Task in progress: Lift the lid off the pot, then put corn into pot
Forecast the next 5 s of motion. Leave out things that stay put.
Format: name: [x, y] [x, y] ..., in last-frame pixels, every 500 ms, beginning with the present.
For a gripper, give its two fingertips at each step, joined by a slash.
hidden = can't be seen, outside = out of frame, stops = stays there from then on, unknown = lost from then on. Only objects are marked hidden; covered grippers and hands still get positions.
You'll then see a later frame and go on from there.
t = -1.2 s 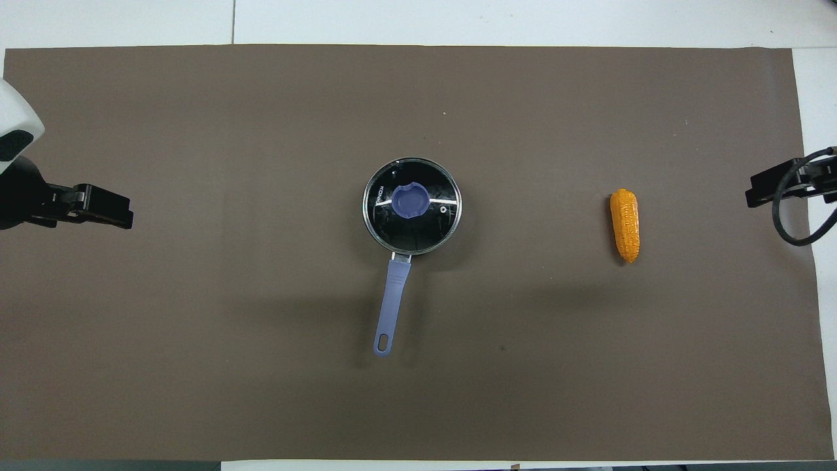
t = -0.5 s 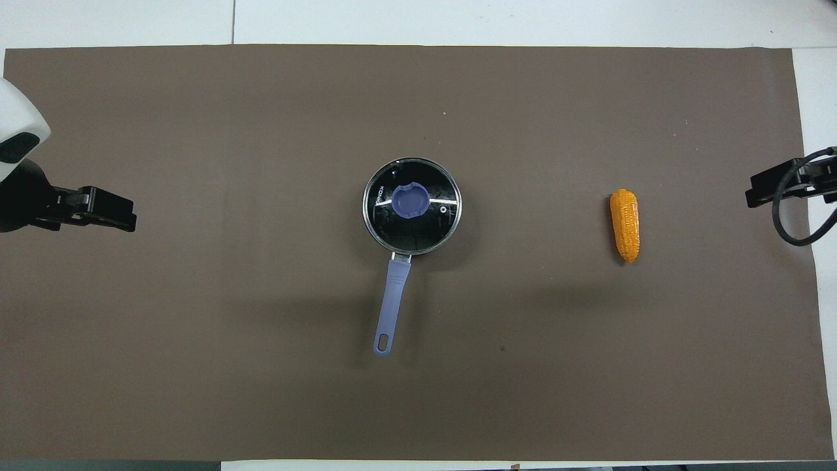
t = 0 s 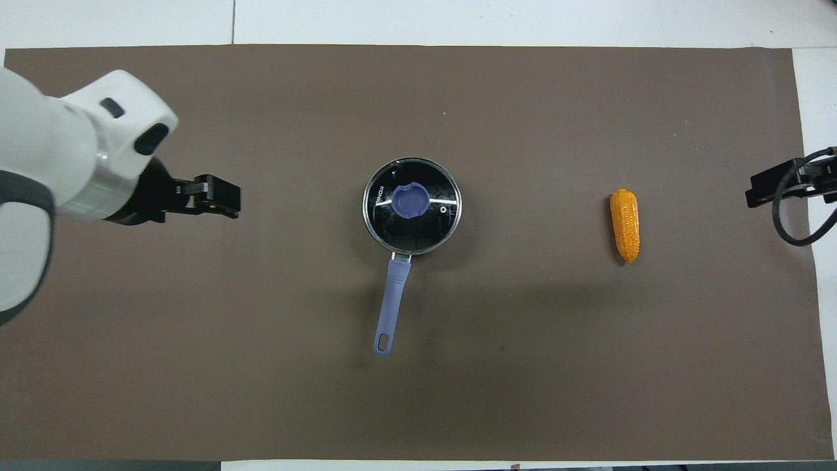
glass lid with blue knob: [412, 205] [412, 205] [412, 205] [412, 205] [412, 205] [412, 205] [412, 205] [412, 205] [413, 204] [366, 198] [247, 182]
yellow corn cob: [625, 225] [625, 225] [625, 225] [625, 225] [625, 225] [628, 220] [640, 201] [638, 185] [614, 179] [550, 177] [454, 187]
robot's left gripper: [228, 208]/[160, 213] [385, 196]/[326, 204] [426, 198]/[373, 204] [431, 196]/[379, 202] [435, 198]/[383, 204] [439, 200]/[388, 206] [438, 200]/[388, 206] [429, 199]/[394, 204] [429, 198]/[394, 203] [407, 190]/[367, 197] [248, 170]/[206, 174]
robot's right gripper: [826, 195]/[754, 199] [826, 192]/[754, 197] [748, 166]/[685, 169] [665, 195]/[616, 195] [646, 217]/[602, 216] [630, 220]/[608, 219] [657, 188]/[634, 189] [646, 175]/[622, 178] [629, 170]/[604, 174] [573, 167]/[548, 172] [450, 178]/[426, 180]

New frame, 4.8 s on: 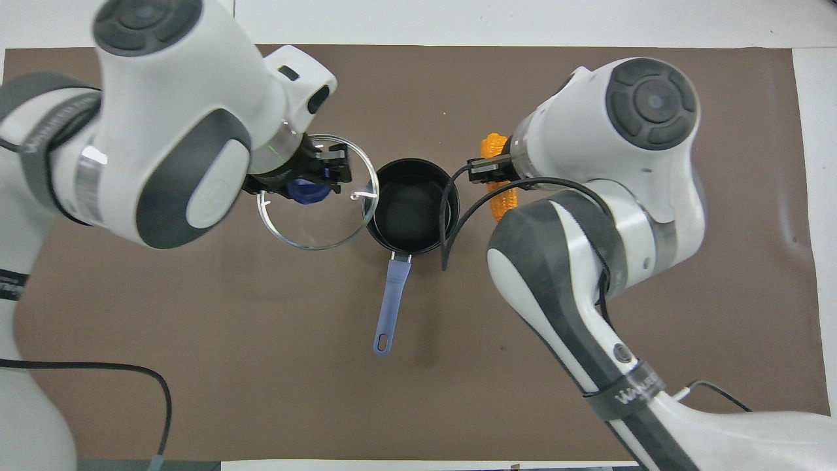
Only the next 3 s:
glass lid with blue knob: [318, 192] [157, 171] [131, 203] [151, 212] [158, 216] stops
yellow corn cob: [500, 177] [398, 200] [399, 207] stops
robot's left gripper: [333, 183]/[290, 189] [161, 164]/[122, 166] [136, 203]/[102, 203] [158, 212]/[126, 212] [155, 202]/[108, 199] [97, 192]/[37, 188] [68, 227]/outside
robot's right gripper: [509, 172]/[484, 175] [404, 189]/[382, 193] [405, 199]/[383, 200] [438, 186]/[395, 186] [574, 165]/[512, 161] [753, 202]/[680, 203] [776, 211]/[702, 212]

